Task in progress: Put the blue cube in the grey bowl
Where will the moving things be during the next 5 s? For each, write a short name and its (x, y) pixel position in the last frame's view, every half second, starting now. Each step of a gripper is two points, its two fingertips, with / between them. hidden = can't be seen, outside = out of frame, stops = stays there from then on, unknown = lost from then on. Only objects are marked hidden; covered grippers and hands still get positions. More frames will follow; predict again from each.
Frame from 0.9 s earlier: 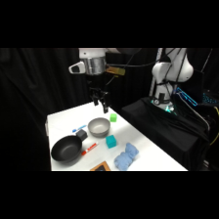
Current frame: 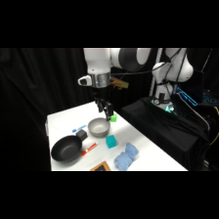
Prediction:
blue cube: (111, 142) (111, 142) (111, 142) (111, 142) (111, 142) (111, 142) (111, 142) (112, 143) (113, 144) (114, 138) (111, 130)
black robot gripper: (100, 112)/(108, 120) (103, 120)/(110, 128) (104, 126)/(111, 135) (106, 130)/(112, 139) (108, 133)/(114, 142) (109, 136)/(116, 146) (110, 138)/(116, 148) (111, 140)/(115, 147) (112, 141)/(117, 147) (113, 135)/(118, 141) (110, 127)/(115, 133)

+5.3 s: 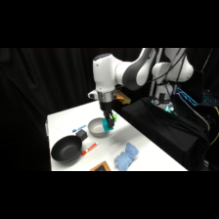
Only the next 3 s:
blue cube: (107, 125) (99, 116) (98, 115) (98, 116) (98, 120) (99, 127) (100, 126)
black robot gripper: (107, 122)/(111, 128) (98, 113)/(101, 118) (98, 113)/(100, 118) (98, 114)/(100, 118) (98, 118)/(99, 123) (98, 118)/(99, 126) (96, 115)/(97, 123)

